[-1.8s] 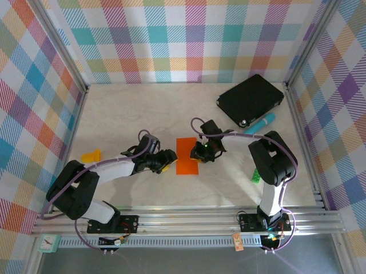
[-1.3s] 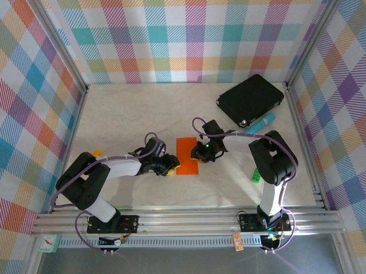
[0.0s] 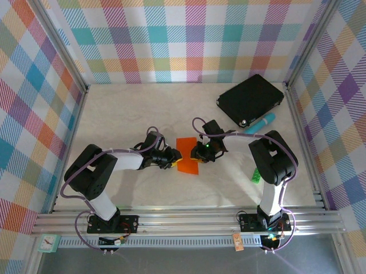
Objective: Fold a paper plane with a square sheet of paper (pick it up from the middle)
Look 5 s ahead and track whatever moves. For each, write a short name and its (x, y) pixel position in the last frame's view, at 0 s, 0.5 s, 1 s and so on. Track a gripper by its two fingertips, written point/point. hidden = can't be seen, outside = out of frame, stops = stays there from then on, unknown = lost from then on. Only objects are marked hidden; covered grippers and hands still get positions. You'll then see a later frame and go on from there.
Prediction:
orange paper sheet: (187, 155) (187, 155) (186, 152) (184, 151) (184, 150) (183, 150) (183, 150) (183, 150) (179, 152) (180, 155) (180, 158)
robot's left gripper: (179, 160)/(182, 158) (180, 159)/(180, 159) (178, 156)/(178, 156) (177, 153)/(177, 153) (177, 153)/(177, 153) (177, 154)/(177, 153) (177, 154)/(177, 154) (177, 154)/(177, 154) (163, 149)/(167, 144) (175, 149)/(178, 148) (177, 152)/(178, 152)
robot's right gripper: (191, 159)/(195, 160) (190, 157)/(195, 159) (191, 142)/(204, 142) (187, 158)/(198, 149) (180, 168)/(187, 156) (182, 166)/(188, 156) (181, 165)/(185, 157) (179, 161)/(180, 159) (180, 165)/(180, 165) (178, 168)/(178, 168) (181, 169)/(181, 168)

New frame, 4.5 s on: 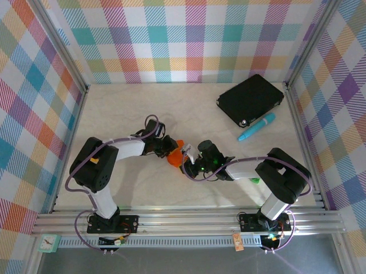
robot's left gripper: (176, 150)/(178, 148) (177, 152)/(178, 152) (179, 152)/(179, 152) (179, 152)/(179, 152) (179, 152)/(180, 152) (174, 149)/(176, 148) (171, 158)/(172, 157) (174, 155)/(174, 154) (177, 151)/(177, 151) stops
robot's right gripper: (178, 168)/(178, 168) (181, 168)/(181, 168) (185, 164)/(185, 164) stops

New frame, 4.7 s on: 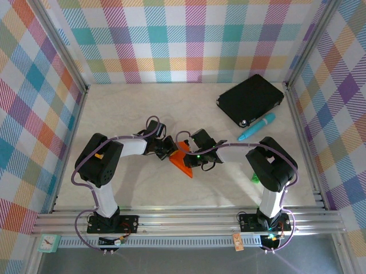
robot's left gripper: (177, 151)/(177, 151) (177, 151)/(177, 151) (179, 152)/(179, 152) (179, 161)/(179, 161) stops
robot's right gripper: (184, 163)/(185, 163) (185, 164)/(185, 164) (184, 164)/(184, 164) (183, 163)/(184, 163) (183, 163)/(183, 163) (182, 162)/(187, 162) (188, 163)/(191, 163) (183, 170)/(183, 170) stops

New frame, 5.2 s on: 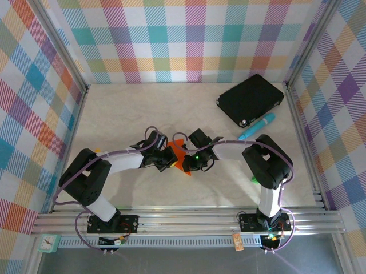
robot's right gripper: (184, 171)/(184, 171) (183, 171)/(184, 170) (182, 168)/(183, 168) (185, 171)/(185, 171) (187, 171)/(188, 171) (188, 172)/(189, 172) (180, 166)/(181, 166) (182, 168)/(183, 168) (195, 176)/(195, 176) (188, 166)/(188, 166) (188, 169)/(188, 169)

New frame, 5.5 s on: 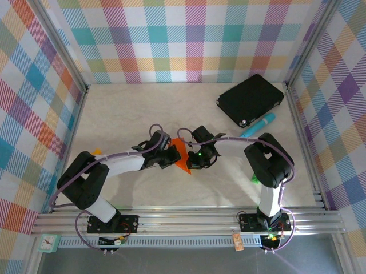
robot's left gripper: (179, 158)/(179, 158) (182, 163)/(182, 163) (181, 162)/(181, 162) (170, 156)/(171, 156) (160, 149)/(160, 148) (155, 154)/(162, 147) (160, 158)/(170, 146) (164, 160)/(173, 150) (168, 159)/(174, 152) (169, 157)/(175, 151) (172, 159)/(178, 153)
robot's right gripper: (188, 169)/(188, 169) (188, 169)/(188, 169) (189, 170)/(189, 170) (190, 171)/(190, 171) (189, 168)/(190, 168) (180, 160)/(186, 160) (182, 162)/(188, 164) (182, 161)/(188, 163) (182, 162)/(188, 164) stops

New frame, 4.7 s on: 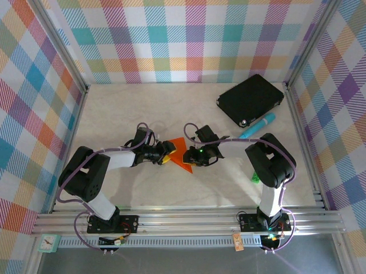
robot's left gripper: (171, 157)/(176, 150) (174, 159)/(179, 154) (175, 158)/(178, 154) (174, 157)/(175, 157) (176, 154)/(176, 154) (176, 153)/(176, 153) (176, 153)/(176, 153) (176, 154)/(176, 154) (176, 154)/(176, 154) (176, 154)/(176, 154) (166, 147)/(169, 145)
robot's right gripper: (183, 163)/(188, 164) (186, 163)/(188, 164) (186, 163)/(188, 164) (186, 162)/(190, 162) (186, 154)/(194, 151) (183, 163)/(189, 158) (184, 165)/(190, 160) (184, 164)/(189, 159) (184, 165)/(188, 160) (185, 164)/(187, 161) (184, 164)/(186, 162)

